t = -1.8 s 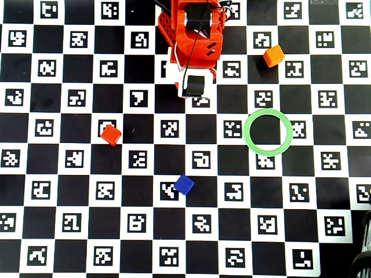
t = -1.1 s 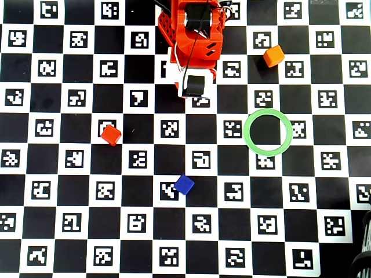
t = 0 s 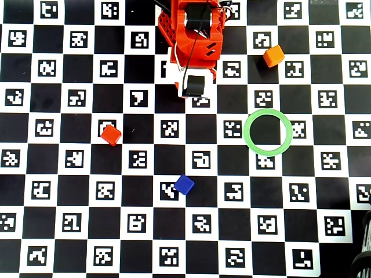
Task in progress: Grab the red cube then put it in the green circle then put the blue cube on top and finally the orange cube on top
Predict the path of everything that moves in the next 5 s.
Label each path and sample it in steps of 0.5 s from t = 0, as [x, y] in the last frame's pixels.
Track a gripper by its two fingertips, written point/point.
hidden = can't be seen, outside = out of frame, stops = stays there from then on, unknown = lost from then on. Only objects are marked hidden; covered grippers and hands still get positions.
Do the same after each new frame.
red robot gripper: [194, 78]/[197, 79] [194, 78]/[197, 79] [194, 79]/[197, 81] [189, 93]/[192, 97] [138, 106]/[136, 117] [120, 113]/[115, 136] [109, 118]/[103, 154] [110, 123]/[105, 159] [111, 125]/[105, 162] [111, 127]/[104, 165] [112, 128]/[100, 166]

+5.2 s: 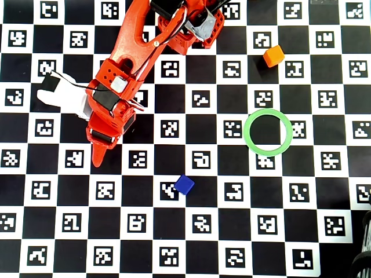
red robot gripper: [112, 128]/[97, 166] [113, 128]/[95, 161] [114, 128]/[101, 150] [115, 129]/[108, 145] [160, 132]/[154, 149] [249, 134]/[247, 152] [271, 133]/[270, 150] [275, 129]/[275, 145] [272, 128]/[273, 144] [272, 126]/[273, 142] [273, 125]/[274, 141]

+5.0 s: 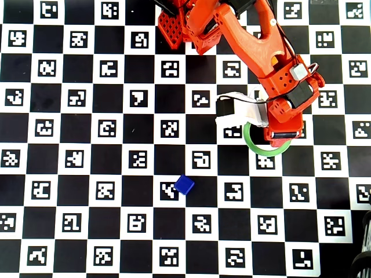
red robot gripper: [273, 125]/[274, 141] [271, 123]/[272, 140] [271, 123]/[272, 140] [271, 123]/[273, 150] [267, 127]/[267, 164] [250, 141]/[248, 182] [207, 167]/[205, 205] [189, 176]/[186, 213] [186, 177]/[182, 214] [187, 177]/[178, 212] [191, 177]/[176, 211]

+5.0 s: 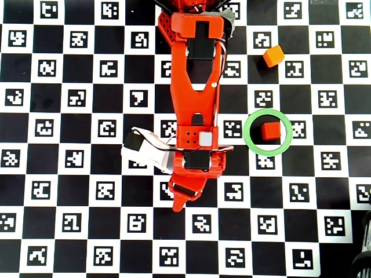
red robot gripper: [191, 177]/[176, 211] [189, 178]/[166, 210] [189, 178]/[167, 208] [188, 178]/[180, 192] [198, 155]/[192, 170] [243, 130]/[241, 146] [261, 123]/[260, 140] [270, 122]/[271, 139] [278, 121]/[281, 138] [278, 120]/[282, 141] [276, 120]/[280, 147]

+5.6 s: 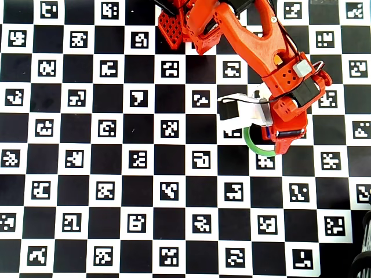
red robot gripper: [274, 120]/[279, 153] [277, 113]/[282, 153] [279, 92]/[285, 133] [282, 60]/[290, 101] [287, 45]/[296, 86] [290, 42]/[298, 83] [280, 48]/[292, 89] [274, 50]/[288, 92] [272, 50]/[285, 85] [271, 49]/[281, 75] [271, 49]/[279, 66]

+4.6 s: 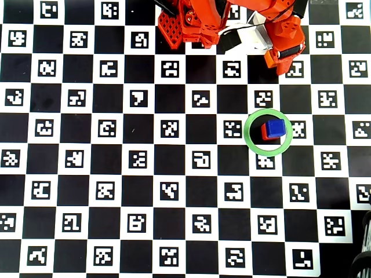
orange cube: [274, 56] [275, 56] [282, 58] [277, 84] [278, 102] [279, 113] [278, 124] [278, 129] [282, 128] [282, 127] [279, 126]
red robot gripper: [271, 49]/[280, 73] [271, 49]/[279, 64] [278, 50]/[286, 67] [275, 76]/[281, 93] [277, 94]/[282, 111] [278, 105]/[283, 123] [276, 115]/[280, 133] [277, 121]/[280, 139] [281, 120]/[285, 137] [281, 119]/[285, 136] [278, 118]/[282, 136]

